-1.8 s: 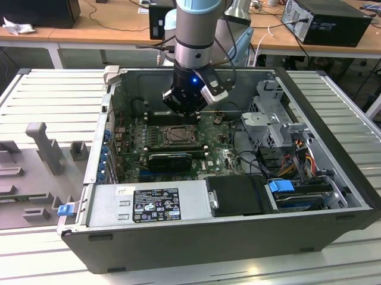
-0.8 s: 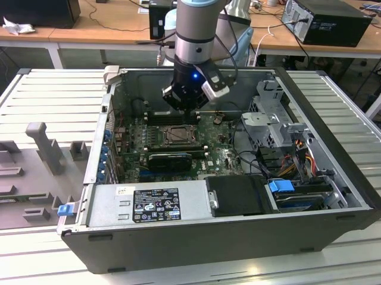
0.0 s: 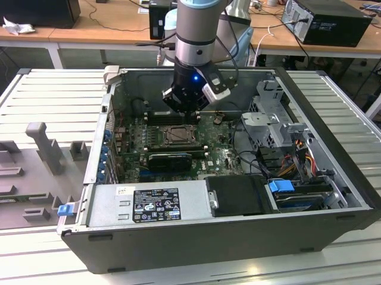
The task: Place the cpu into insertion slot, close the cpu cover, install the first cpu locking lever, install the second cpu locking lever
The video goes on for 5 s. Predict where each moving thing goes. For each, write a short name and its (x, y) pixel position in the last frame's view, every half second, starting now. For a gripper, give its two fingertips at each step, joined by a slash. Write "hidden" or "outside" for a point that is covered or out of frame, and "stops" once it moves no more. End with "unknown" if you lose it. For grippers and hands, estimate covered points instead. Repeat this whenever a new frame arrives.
gripper: (186, 123)/(186, 123) (186, 124)/(186, 124) (187, 125)/(186, 125) (187, 126)/(187, 126) (187, 126)/(187, 126) (187, 126)/(187, 126) (187, 127)/(187, 127) (187, 126)/(187, 126) (187, 127)/(187, 127) (188, 129)/(187, 129) (188, 131)/(188, 131)

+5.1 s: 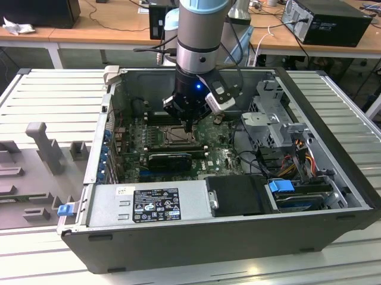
gripper: (188, 131)/(188, 131) (188, 129)/(188, 129) (188, 131)/(188, 131) (188, 133)/(188, 133) (185, 137)/(185, 137) (177, 139)/(177, 139) (175, 142)/(175, 142) (172, 143)/(172, 143) (165, 144)/(165, 144) stops

